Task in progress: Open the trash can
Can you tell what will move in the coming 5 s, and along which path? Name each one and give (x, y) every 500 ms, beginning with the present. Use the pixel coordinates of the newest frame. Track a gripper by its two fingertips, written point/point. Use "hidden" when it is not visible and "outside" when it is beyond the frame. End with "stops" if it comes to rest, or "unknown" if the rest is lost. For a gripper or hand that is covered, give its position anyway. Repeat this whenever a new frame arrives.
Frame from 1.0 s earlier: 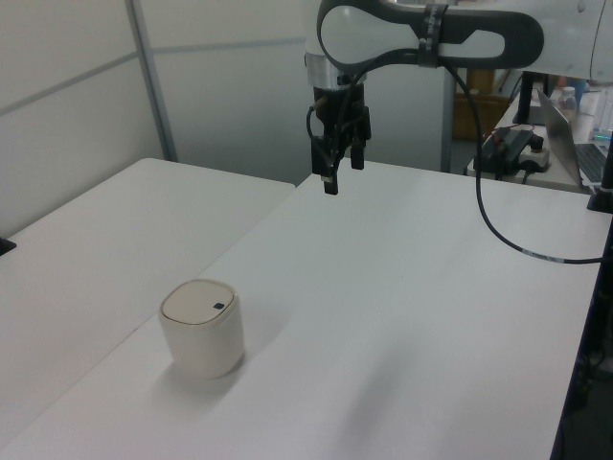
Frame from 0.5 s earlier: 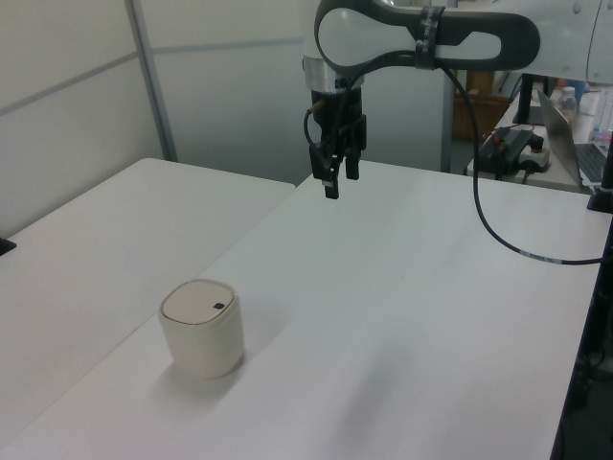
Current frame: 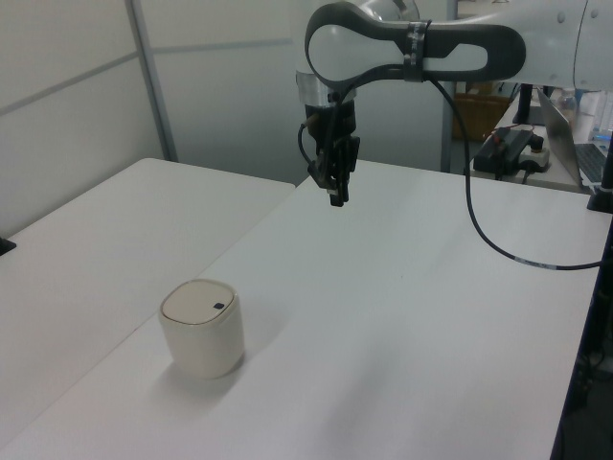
small cream trash can with hinged lid: (202, 328) (202, 328) (202, 328) (202, 328) (202, 328) (202, 328) (202, 329) (204, 328) (202, 319) stops
gripper: (343, 201)/(338, 206) (327, 211)/(326, 211) (253, 258)/(253, 258) (207, 290)/(207, 290) (205, 300)/(205, 300) (207, 300)/(207, 300) (216, 306)/(216, 307) (214, 304)/(214, 304) (197, 253)/(197, 254) (260, 217)/(260, 218) (324, 197)/(320, 202)

